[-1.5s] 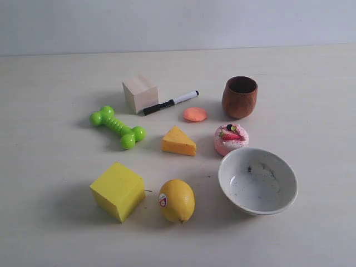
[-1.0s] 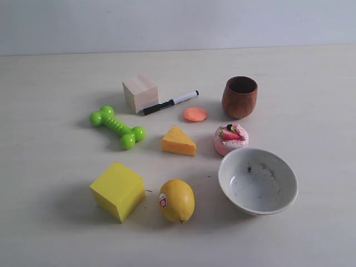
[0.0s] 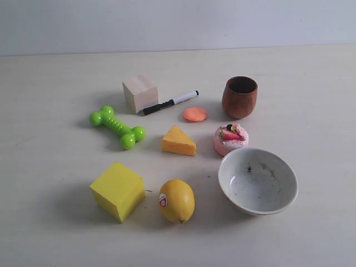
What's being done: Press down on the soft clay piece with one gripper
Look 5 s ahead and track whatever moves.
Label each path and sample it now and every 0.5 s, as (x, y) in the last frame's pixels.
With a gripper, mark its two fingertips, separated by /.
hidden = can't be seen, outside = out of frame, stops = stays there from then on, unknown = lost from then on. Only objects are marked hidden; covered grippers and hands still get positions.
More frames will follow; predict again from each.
robot's left gripper: outside outside outside outside outside (161, 51)/(161, 51) (177, 56)/(177, 56) (196, 59)/(196, 60) (203, 75)/(203, 75) (203, 93)/(203, 93) (205, 101)/(205, 101)

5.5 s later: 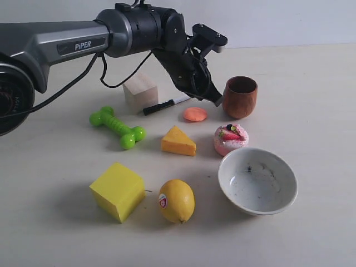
robot's left gripper: (206, 97)/(206, 97) (204, 97)/(205, 97) (202, 109)/(202, 109) (201, 110)/(201, 110) (201, 114)/(201, 114) (199, 119)/(200, 119) (198, 122)/(199, 122) (197, 127)/(197, 127) stops

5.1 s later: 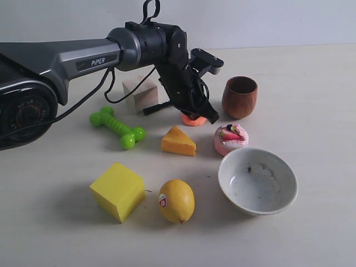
robot's left gripper: (196, 129)/(198, 130) (194, 127)/(201, 133) (193, 126)/(204, 135) (193, 124)/(208, 136) (194, 120)/(206, 130) (191, 120)/(202, 129) (190, 114)/(201, 124) (196, 119)/(202, 124) (196, 120)/(202, 125) (197, 120)/(202, 125) (199, 121)/(200, 122)

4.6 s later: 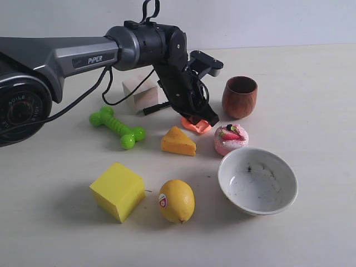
robot's left gripper: (198, 121)/(201, 123) (197, 119)/(202, 123) (200, 121)/(200, 121) (199, 120)/(201, 122) (200, 115)/(202, 117) (200, 114)/(201, 115) (194, 96)/(194, 96) (171, 76)/(171, 76) (147, 44)/(148, 45) (135, 27)/(136, 27) outside

